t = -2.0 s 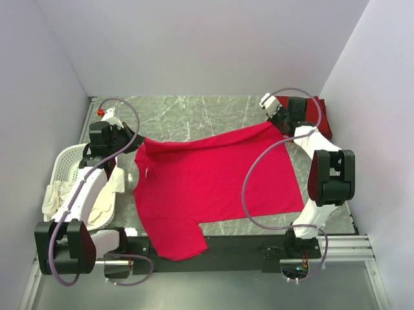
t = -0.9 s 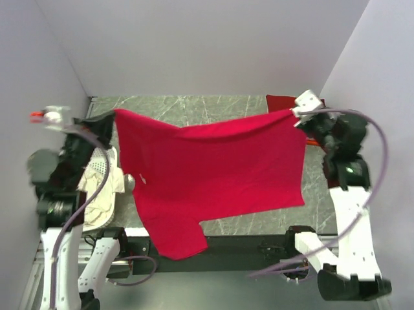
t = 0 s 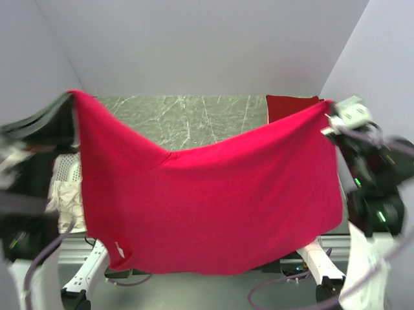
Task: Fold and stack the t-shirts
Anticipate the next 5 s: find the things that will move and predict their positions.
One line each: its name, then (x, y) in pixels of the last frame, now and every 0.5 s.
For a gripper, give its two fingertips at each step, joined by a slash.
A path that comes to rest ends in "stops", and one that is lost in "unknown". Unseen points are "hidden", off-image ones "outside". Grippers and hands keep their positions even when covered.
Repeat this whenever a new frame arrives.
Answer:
bright red t-shirt: (206, 197) (212, 192) (211, 185) (212, 187) (212, 190) (213, 194) (213, 195) (214, 196) (214, 198) stops
robot's left gripper: (69, 93)/(69, 93) (137, 113)/(137, 113) (138, 107)/(138, 107) (137, 121)/(137, 121) (139, 136)/(139, 136) (140, 148)/(140, 148) (139, 153)/(139, 153) (139, 156)/(139, 156) (141, 160)/(141, 160) (150, 174)/(150, 174) (155, 191)/(161, 187)
robot's right gripper: (328, 97)/(328, 97) (275, 122)/(275, 122) (269, 115)/(269, 115) (273, 124)/(273, 124) (274, 128)/(274, 128) (278, 132)/(278, 132) (279, 133)/(279, 133) (280, 135)/(280, 135) (282, 142)/(282, 142) (291, 144)/(301, 136) (283, 149)/(292, 141)

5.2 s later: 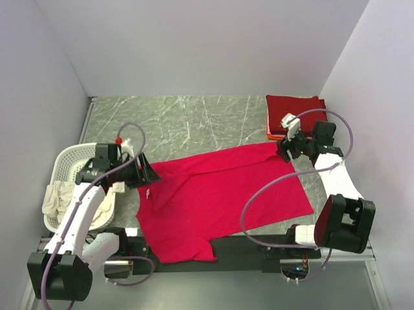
bright red t-shirt: (215, 199) (215, 199) (215, 199) (215, 199) (215, 199) (215, 199) (214, 199) (212, 197) (203, 194) stops
robot's left gripper: (151, 183)/(161, 179) (164, 178)/(171, 176) (166, 176)/(170, 176) (171, 176)/(171, 176) (190, 190)/(190, 190) (195, 192)/(202, 193) (164, 163)/(169, 162) (159, 166)/(160, 164) (147, 163)/(149, 162) stops
robot's right gripper: (275, 151)/(286, 139) (259, 161)/(267, 146) (259, 161)/(268, 145) (261, 162)/(269, 146) (262, 161)/(271, 146) (264, 161)/(274, 147) (268, 161)/(278, 150) (268, 160)/(279, 150) (266, 151)/(273, 143) (260, 137)/(268, 131) (261, 140)/(266, 137)

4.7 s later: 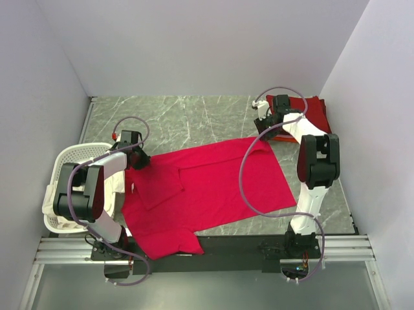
robot's left gripper: (147, 163)/(149, 162) (147, 163)/(149, 162) (147, 163)/(149, 162) (147, 164)/(149, 162) (148, 163)/(150, 161) (153, 142)/(158, 139) (137, 129)/(146, 127) (126, 135)/(145, 130) (132, 135)/(151, 133) (160, 158)/(161, 158) (164, 158)/(164, 158)
robot's right gripper: (260, 139)/(264, 136) (261, 142)/(266, 140) (262, 138)/(263, 137) (263, 129)/(263, 129) (263, 128)/(265, 127) (246, 122)/(252, 117) (251, 140)/(253, 138) (249, 136)/(249, 135) (250, 127)/(250, 127) (240, 116)/(245, 112) (239, 124)/(243, 118)

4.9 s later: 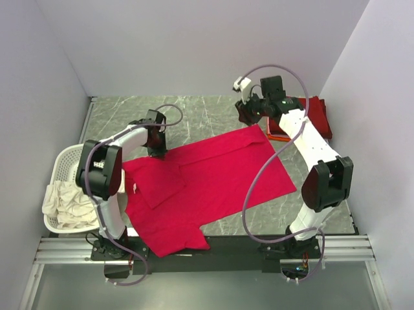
bright red t-shirt: (202, 188) (201, 180) (198, 171) (197, 168) (197, 168) (192, 165) (190, 164) (190, 164) (192, 162) (195, 161) (197, 161)
robot's left gripper: (164, 158)/(164, 158) (166, 147)/(166, 147) (167, 132)/(168, 131) (147, 120)/(153, 119) (152, 132)/(156, 131) (143, 135)/(146, 133) (141, 128)/(148, 124) (125, 114)/(138, 112) (113, 125)/(135, 122) (126, 124)/(147, 125) (153, 150)/(169, 168)
robot's right gripper: (239, 119)/(244, 113) (243, 123)/(248, 117) (245, 132)/(250, 127) (248, 135)/(254, 130) (255, 132)/(256, 131) (249, 126)/(249, 125) (244, 123)/(250, 117) (248, 150)/(250, 146) (253, 151)/(254, 150) (260, 148)/(262, 146) (243, 157)/(244, 149)

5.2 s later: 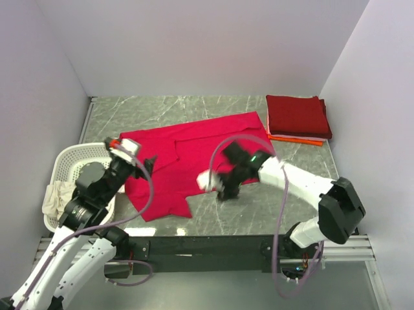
robot's left gripper: (132, 142)/(156, 154) (118, 144)/(142, 148) (116, 147)/(141, 150) (115, 146)/(139, 149) (145, 150)/(157, 152) (150, 176)/(167, 169) (150, 177)/(155, 173) (152, 177)/(156, 174) stops
robot's right gripper: (220, 201)/(215, 188) (181, 225)/(175, 212) (179, 214)/(178, 213) (180, 165)/(182, 161) (195, 169)/(197, 157) (223, 153)/(226, 140) stops

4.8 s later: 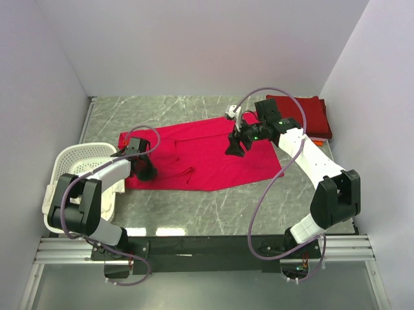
robot's left gripper: (153, 177)/(157, 175) (154, 176)/(156, 175) (155, 174)/(155, 174) (158, 166)/(158, 166) (159, 166)/(159, 166) (159, 165)/(159, 165) (158, 163)/(158, 163) (155, 150)/(155, 150) (145, 139)/(145, 139) (136, 137)/(136, 137) (136, 136)/(136, 136)
robot's right gripper: (225, 153)/(229, 140) (225, 153)/(229, 140) (226, 152)/(229, 140) (249, 167)/(253, 150) (283, 182)/(282, 168) (281, 180)/(280, 171) (279, 173)/(279, 173) (276, 155)/(276, 155) (276, 145)/(276, 145) (271, 138)/(271, 138) (270, 136)/(270, 136)

